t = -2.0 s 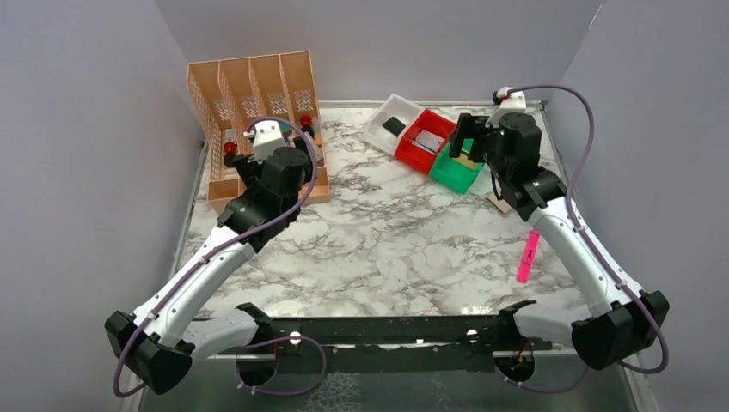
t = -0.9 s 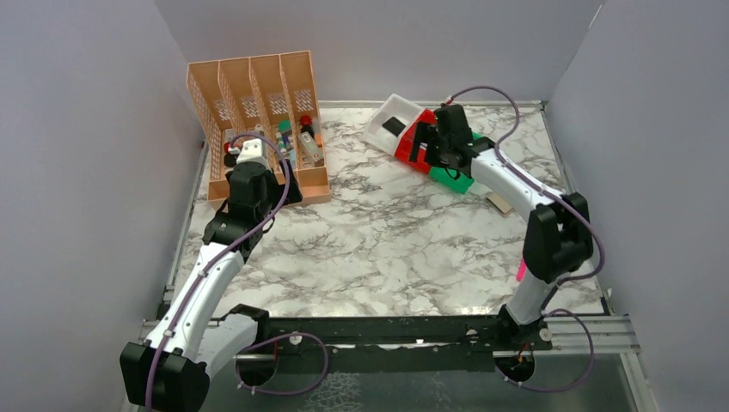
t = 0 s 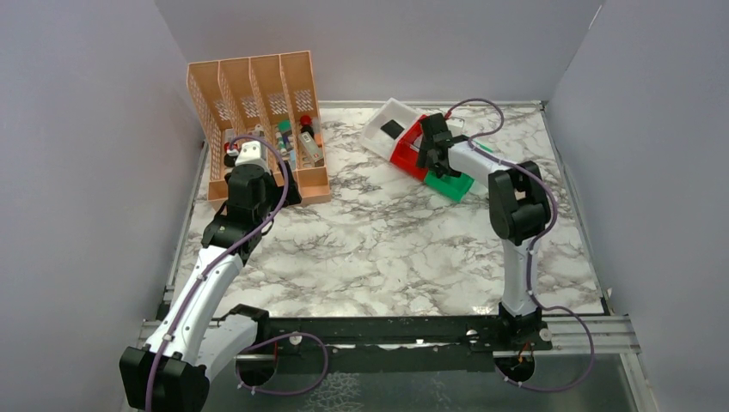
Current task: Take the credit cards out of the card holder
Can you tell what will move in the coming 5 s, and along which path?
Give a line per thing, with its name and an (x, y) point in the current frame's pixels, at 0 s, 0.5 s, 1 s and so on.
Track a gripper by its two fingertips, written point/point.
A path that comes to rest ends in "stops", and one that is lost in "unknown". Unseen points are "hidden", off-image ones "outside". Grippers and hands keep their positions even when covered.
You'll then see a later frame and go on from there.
white bin with black card: (390, 127) (380, 156) (378, 170) (366, 183) (361, 192) stops
red bin with grey cards: (421, 148) (418, 168) (416, 181) (407, 188) stops
green bin with gold card: (457, 168) (459, 183) (459, 195) (451, 192) stops
tan card holder: hidden (507, 197) (507, 197) (507, 197) (507, 197) hidden (507, 197) (507, 197) (505, 203) (501, 222) (491, 236)
robot's right gripper: (426, 166)/(451, 172) (427, 187)/(453, 188) (420, 199)/(441, 192) (417, 204)/(434, 195) (412, 205)/(431, 193) (443, 156)/(476, 154) (499, 175)/(524, 191) (496, 185)/(520, 202) (499, 191)/(520, 208) (496, 216)/(515, 232) (487, 226)/(507, 241)

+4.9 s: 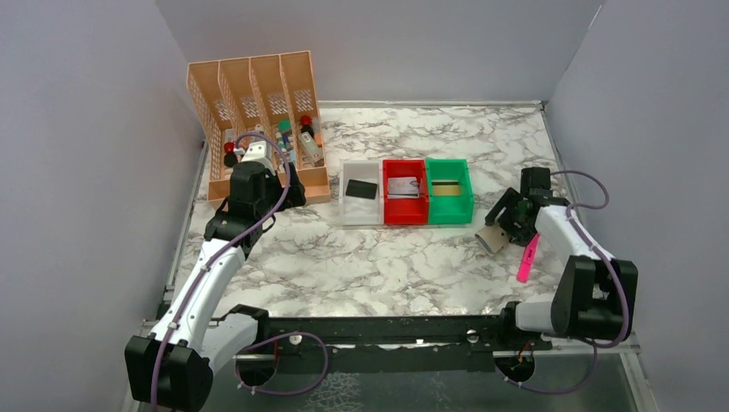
tan card holder: (496, 236) (474, 237) (429, 259) (398, 280) (392, 285) stops
robot's left gripper: (270, 192)/(302, 186) (273, 192)/(304, 187) (276, 191)/(308, 185) (284, 211)/(312, 202) (339, 246)/(362, 244) (360, 264)/(376, 263) (371, 272)/(383, 271) stops
robot's right gripper: (490, 224)/(510, 240) (464, 224)/(486, 235) (397, 263)/(421, 260) (370, 271)/(400, 267) (389, 274)/(411, 269) (388, 279)/(401, 275) (391, 280)/(401, 276) (394, 278)/(399, 276) (397, 275)/(410, 273) (408, 274)/(420, 273) (406, 278)/(410, 278)

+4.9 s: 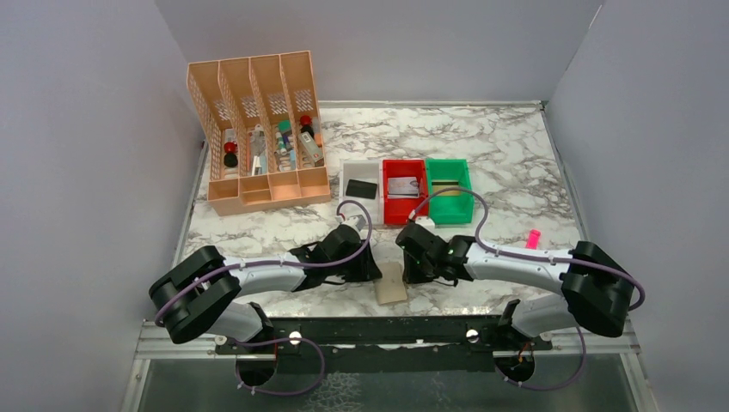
robot's left gripper: (373, 275)/(381, 275) (367, 272)/(378, 271) (344, 250)/(366, 247) (335, 248)/(358, 244) (358, 252)/(377, 253) (369, 255)/(386, 257) (358, 250)/(376, 250) (347, 248)/(365, 246) (356, 256)/(374, 255) (372, 269)/(387, 269) (381, 268)/(395, 269)
robot's right gripper: (405, 277)/(410, 277) (409, 273)/(409, 273) (377, 266)/(377, 266) (403, 256)/(403, 256) (424, 273)/(425, 273) (415, 257)/(428, 257) (388, 262)/(406, 261) (387, 274)/(397, 273) (395, 277)/(406, 276) stops

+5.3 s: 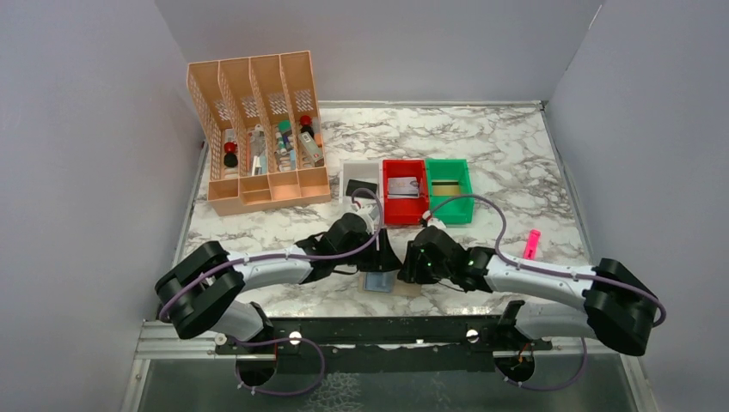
robot's left gripper: (390, 265)/(402, 266) (401, 269)/(412, 269) (406, 270)/(420, 271) (364, 245)/(386, 244) (316, 243)/(343, 234) (321, 247)/(348, 239) (322, 246)/(348, 238) (335, 245)/(359, 240) (342, 251)/(364, 247) (324, 247)/(348, 240) (322, 248)/(346, 241)
robot's right gripper: (399, 274)/(409, 275) (433, 257)/(444, 261) (433, 252)/(445, 255) (397, 257)/(407, 256) (380, 271)/(393, 268) (373, 273)/(389, 268) (382, 269)/(384, 269) (385, 272)/(385, 272) (379, 267)/(391, 266) (369, 272)/(381, 267) (367, 281)/(380, 274)

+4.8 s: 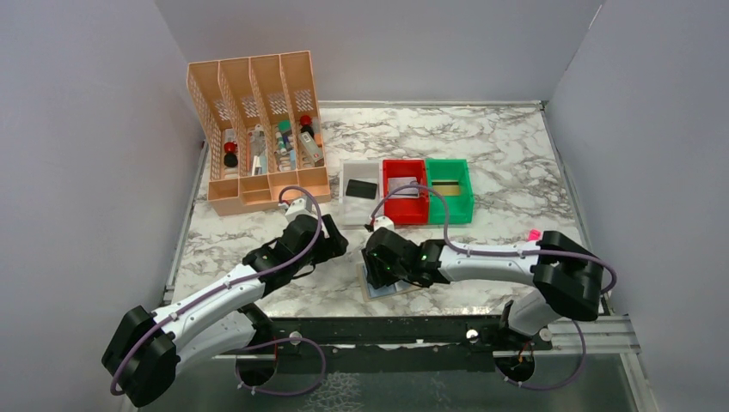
tan card holder: (392, 277) (392, 277) (391, 277) (393, 277) (396, 277) (402, 277) (412, 277) (416, 277) (417, 277) (419, 277) (407, 278)
robot's left gripper: (322, 248)/(346, 241) (322, 248)/(346, 241) (323, 249)/(347, 242) (329, 249)/(353, 243) (353, 249)/(374, 248) (390, 260)/(404, 262) (396, 263)/(406, 265) (401, 263)/(412, 265) (401, 262)/(411, 265) (386, 260)/(398, 263) (372, 251)/(386, 252)
robot's right gripper: (369, 279)/(381, 273) (370, 276)/(377, 273) (373, 273)/(373, 273) (383, 270)/(383, 270) (400, 268)/(400, 268) (408, 267)/(408, 267) (428, 268)/(428, 268) (445, 272)/(452, 275) (423, 251)/(429, 252) (422, 274)/(427, 275) (402, 278)/(408, 278)

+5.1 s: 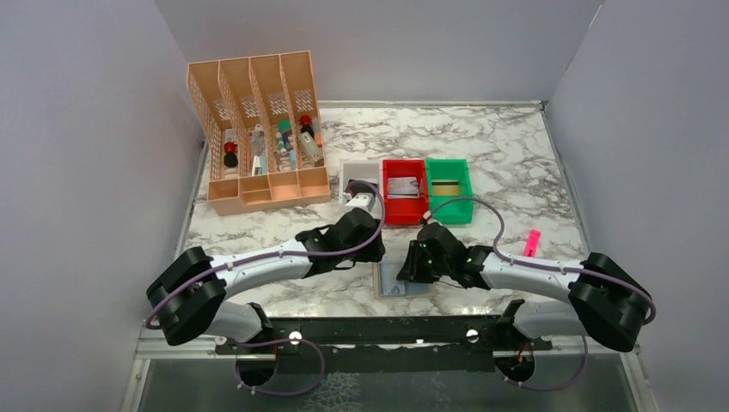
robot's left gripper: (369, 249)/(384, 250) (378, 260)/(386, 261) (382, 266)/(389, 267) (382, 266)/(388, 266) (382, 266)/(387, 266) (381, 266)/(386, 267) (380, 266)/(385, 267) (379, 265)/(383, 266) stops

